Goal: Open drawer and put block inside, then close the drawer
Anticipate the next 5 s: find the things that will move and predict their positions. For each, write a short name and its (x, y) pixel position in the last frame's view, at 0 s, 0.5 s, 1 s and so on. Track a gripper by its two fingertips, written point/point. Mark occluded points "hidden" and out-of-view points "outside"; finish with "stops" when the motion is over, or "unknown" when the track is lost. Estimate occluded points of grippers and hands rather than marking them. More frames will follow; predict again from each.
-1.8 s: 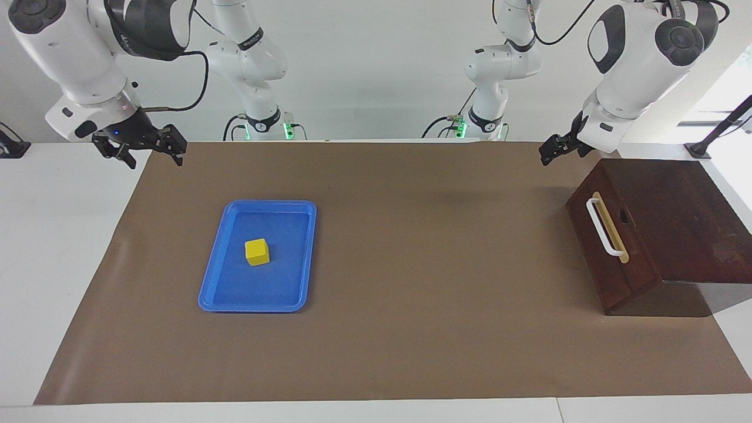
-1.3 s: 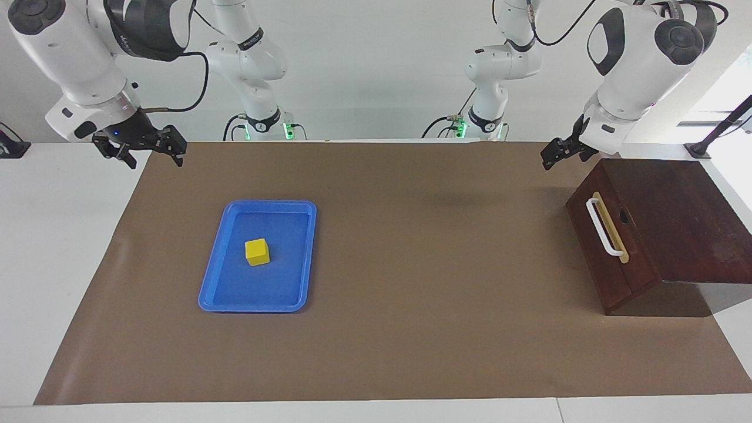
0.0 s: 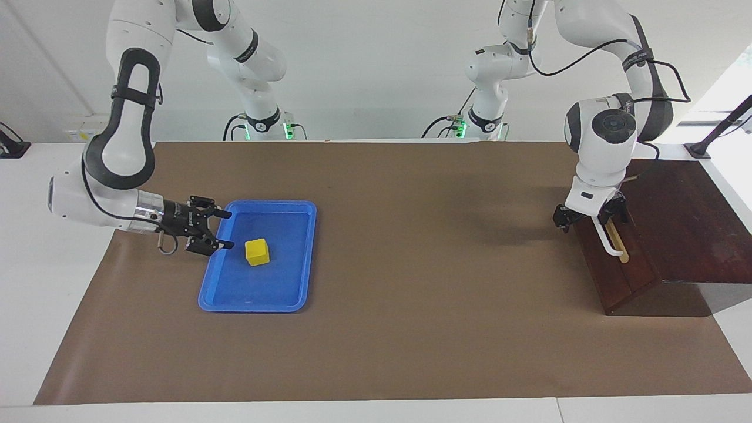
yellow block: (257, 251) (257, 251) (257, 251) (257, 251) (257, 251) (258, 252) (267, 252) (327, 230) (389, 208) (403, 205) (402, 206)
wooden drawer with white handle: (646, 231) (646, 231) (645, 231) (627, 231) (595, 230) stops
robot's left gripper: (567, 232)/(603, 223) (566, 240)/(602, 232) (562, 242)/(598, 234) (535, 246)/(568, 235) (511, 245)/(542, 233) (510, 226)/(540, 210) (495, 213)/(510, 188) (487, 213)/(486, 182) (461, 215)/(446, 186) (424, 222)/(411, 193) (420, 223)/(407, 194)
robot's right gripper: (231, 218)/(234, 246) (242, 226)/(245, 254) (246, 237)/(250, 263) (251, 238)/(256, 264) (249, 239)/(255, 264) (253, 246)/(256, 261) (267, 243)/(268, 261) (336, 207)/(339, 226) (380, 200)/(384, 218) (397, 196)/(401, 214) (396, 197)/(400, 215)

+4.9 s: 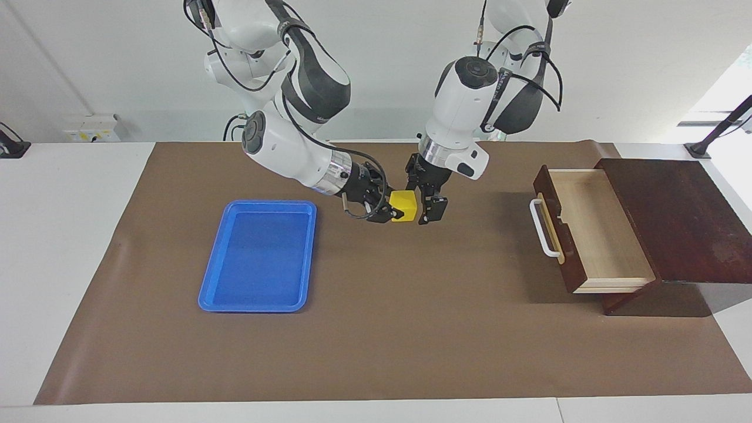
yellow block: (402, 206) (401, 205) (401, 204) (402, 205) (460, 211) (554, 219) (598, 216) (580, 212) (576, 214) (578, 214) (589, 214)
robot's left gripper: (422, 224)/(408, 195) (412, 220)/(401, 196) (410, 220)/(403, 202) (411, 221)/(404, 203) (462, 226)/(457, 207) (583, 234)/(575, 215) (606, 231)/(597, 213) (593, 224)/(582, 202) (569, 224)/(554, 194) (555, 235)/(544, 207) (602, 233)/(592, 205)
robot's right gripper: (396, 197)/(400, 215) (396, 197)/(400, 215) (395, 196)/(400, 214) (391, 193)/(393, 226) (314, 196)/(321, 227) (226, 176)/(258, 187) (166, 149)/(211, 147) (147, 138)/(192, 134) (154, 155)/(198, 152) stops

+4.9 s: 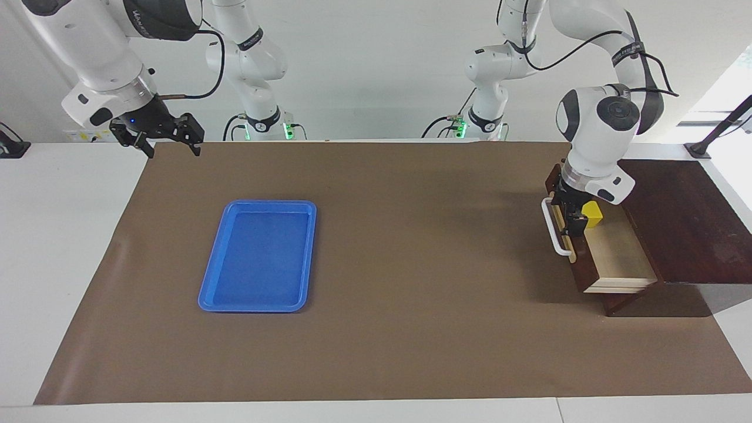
wooden drawer with white handle: (603, 230) (625, 231) (646, 231) stops
robot's left gripper: (594, 234)/(584, 206) (613, 231)/(604, 204) (585, 210)/(577, 182) (577, 179)/(579, 150) (567, 155)/(589, 134) (566, 150)/(595, 136) (564, 150)/(596, 139) (561, 157)/(594, 148) (560, 159)/(593, 150) (561, 158)/(594, 149) (565, 160)/(599, 151)
robot's right gripper: (153, 154)/(196, 152) (151, 158)/(195, 156) (150, 161)/(194, 158) (144, 165)/(188, 163) (141, 168)/(185, 166) (141, 166)/(186, 165) (141, 166)/(186, 165) (141, 166)/(185, 165) (145, 163)/(189, 161) stops

